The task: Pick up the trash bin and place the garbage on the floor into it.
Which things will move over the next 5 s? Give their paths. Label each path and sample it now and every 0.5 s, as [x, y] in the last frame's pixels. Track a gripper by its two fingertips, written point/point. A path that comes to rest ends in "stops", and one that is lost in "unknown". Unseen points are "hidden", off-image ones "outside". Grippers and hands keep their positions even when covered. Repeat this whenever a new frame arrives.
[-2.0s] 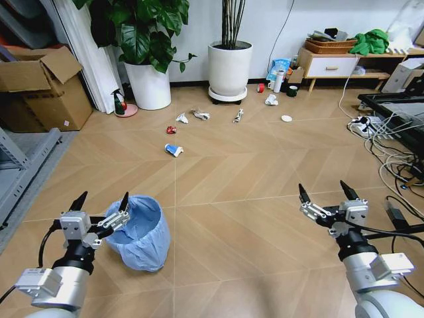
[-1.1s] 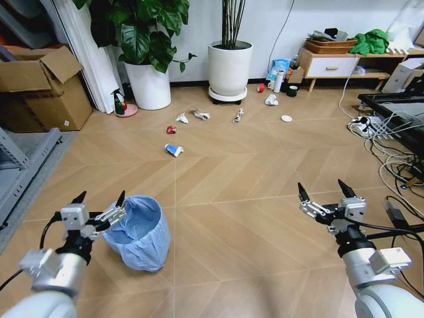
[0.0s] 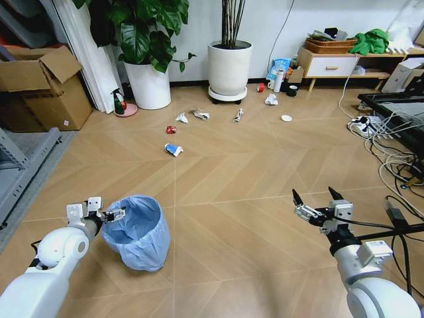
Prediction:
trash bin with blue liner: [137, 233] [137, 233] [137, 233] [139, 228] [138, 216] [141, 210] [137, 211] [139, 211] stops
blue and white paper cup: [174, 150] [174, 150] [174, 150] [174, 150] [174, 150] [173, 150] [173, 153] [174, 160] [180, 169] [187, 182] [198, 199]
crushed red can: [172, 130] [172, 130] [172, 130] [172, 130] [172, 130] [171, 130] [170, 132] [171, 138] [177, 145] [183, 154] [191, 167]
pale blue-white tissue: [182, 118] [182, 118] [182, 118] [182, 118] [182, 118] [182, 118] [181, 120] [182, 125] [187, 131] [193, 139] [202, 149]
robot's left gripper: [101, 210]/[125, 208] [100, 218]/[122, 215] [106, 219]/[117, 218] [113, 218]/[113, 218] [107, 206]/[107, 206] [101, 202]/[102, 202] [103, 204]/[103, 204] [104, 205]/[105, 205] stops
robot's right gripper: [326, 188]/[296, 191] [328, 188]/[297, 191] [328, 188]/[297, 190] [330, 188]/[298, 190] [338, 181]/[306, 180] [340, 175]/[307, 176] [339, 176]/[306, 177] [338, 177]/[304, 179] [336, 177]/[302, 180] [334, 177]/[300, 180] [331, 178]/[297, 182]

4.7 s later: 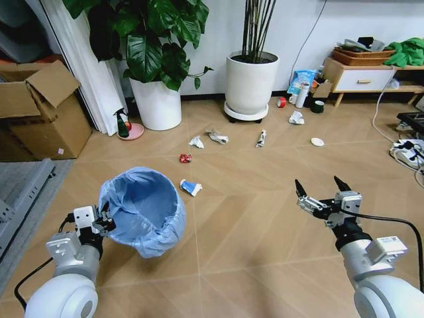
trash bin with blue liner: [142, 211] [142, 211] [142, 210] [143, 209] [142, 207] [135, 204] [129, 206] [129, 205] [130, 205] [131, 205] [135, 209]
blue and white paper cup: [191, 187] [203, 207] [217, 231] [227, 251] [228, 256] [228, 256] [228, 256] [228, 255] [228, 253] [230, 248] [242, 208]
crushed red can: [185, 158] [195, 173] [207, 189] [215, 203] [215, 207] stops
pale blue-white tissue: [196, 142] [207, 154] [217, 167] [225, 178] stops
robot's left gripper: [107, 205]/[107, 205] [107, 204]/[107, 204] [107, 204]/[107, 204] [108, 203]/[108, 203] [107, 201]/[107, 201] [99, 197]/[99, 197] [92, 200]/[93, 200] [93, 199]/[93, 199] [93, 199]/[93, 199] [94, 198]/[94, 198] [100, 200]/[100, 200]
robot's right gripper: [332, 178]/[299, 182] [330, 178]/[297, 182] [327, 180]/[295, 185] [325, 183]/[294, 187] [287, 205]/[268, 216] [246, 229]/[233, 245] [225, 238]/[213, 254] [226, 243]/[215, 257] [222, 249]/[217, 256] [223, 249]/[222, 250] [242, 205]/[240, 206]

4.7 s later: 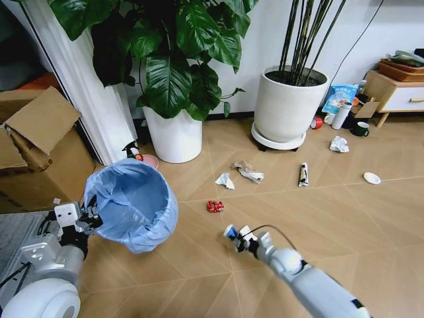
trash bin with blue liner: [131, 205] [138, 211] [150, 217] [154, 214] [154, 212] [150, 211] [145, 209] stops
blue and white paper cup: [235, 236] [246, 189] [188, 166] [156, 176] [149, 203] [147, 215] [143, 217] stops
crushed red can: [215, 207] [215, 207] [215, 207] hidden hidden [215, 207] [215, 207] [215, 218] [216, 237] [217, 256] [218, 257]
pale blue-white tissue: [225, 181] [225, 181] hidden [225, 181] [225, 181] hidden [225, 181] [226, 190] [227, 205] [229, 219] [230, 220]
robot's left gripper: [95, 199]/[95, 199] [105, 203]/[105, 203] [122, 207]/[122, 207] [125, 202]/[125, 202] [123, 200]/[123, 200] [120, 200]/[120, 200] [114, 200]/[114, 200] stops
robot's right gripper: [229, 234]/[228, 235] [238, 181]/[236, 182] [176, 157]/[173, 158] [147, 181]/[145, 183] [147, 184]/[134, 196] [172, 160]/[150, 175] [248, 169]/[227, 178] [280, 187]/[259, 194] [280, 191]/[258, 198] [275, 195]/[254, 203] [244, 226]/[231, 241]

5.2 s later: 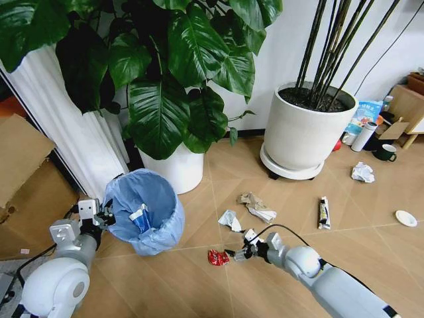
trash bin with blue liner: [144, 211] [144, 212] [144, 212] [144, 211] [145, 210] [145, 211] [149, 215] [155, 221] stops
blue and white paper cup: [141, 219] [141, 219] [141, 219] [142, 219] [142, 218] [142, 218] [145, 223] [152, 229] [153, 229] [151, 229] [149, 227]
crushed red can: [218, 258] [218, 258] [218, 258] [217, 257] [217, 257] [223, 243] [226, 202] [199, 169] [171, 198] [163, 224] [161, 228]
robot's left gripper: [111, 202]/[111, 202] [111, 203]/[111, 203] [112, 203]/[112, 203] [112, 202]/[112, 202] [112, 201]/[113, 201] [112, 201]/[112, 201] [115, 205]/[115, 205] [124, 210]/[125, 210] [126, 209]/[126, 209] stops
robot's right gripper: [236, 235]/[224, 252] [227, 244]/[216, 261] [221, 251]/[210, 268] [217, 251]/[207, 266] [215, 257]/[210, 265] [218, 246]/[213, 253] [233, 206]/[227, 211] [196, 160]/[188, 168] [155, 184]/[146, 196] [163, 175]/[144, 196] [240, 166]/[222, 177]

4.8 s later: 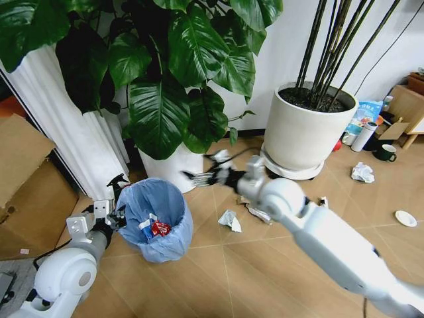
pale blue-white tissue: [230, 221] [230, 221] [230, 221] [230, 221] [230, 220] [230, 218] [230, 211] [225, 187] [191, 167] [158, 188] [153, 216]
robot's right gripper: [207, 156]/[188, 170] [260, 189]/[244, 199] [242, 209]/[227, 217] [240, 215]/[225, 222] [240, 220]/[229, 226] [236, 223]/[233, 224] [236, 217]/[236, 218] [239, 192]/[239, 192] [196, 171]/[196, 171] [161, 196]/[161, 196] [164, 199]/[156, 209]

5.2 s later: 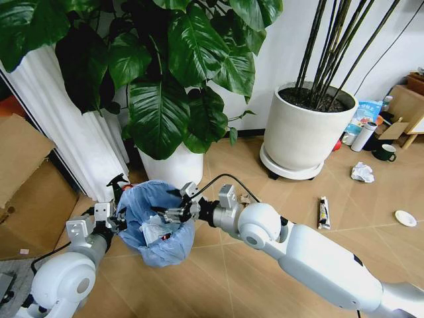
robot's left gripper: [125, 210]/[125, 210] [124, 209]/[124, 209] [123, 208]/[123, 208] [123, 208]/[123, 208] [124, 208]/[124, 208] [125, 209]/[125, 209] [125, 208]/[125, 208] [125, 208]/[125, 208] [125, 208]/[125, 208] [124, 208]/[125, 208] [117, 206]/[117, 206]
robot's right gripper: [167, 194]/[154, 208] [208, 165]/[188, 178] [243, 169]/[223, 178] [255, 173]/[234, 182] [257, 176]/[237, 185] [259, 178]/[238, 187] [259, 180]/[238, 190] [259, 183]/[238, 193] [257, 186]/[237, 196] [256, 187]/[236, 198] [240, 212]/[225, 225]

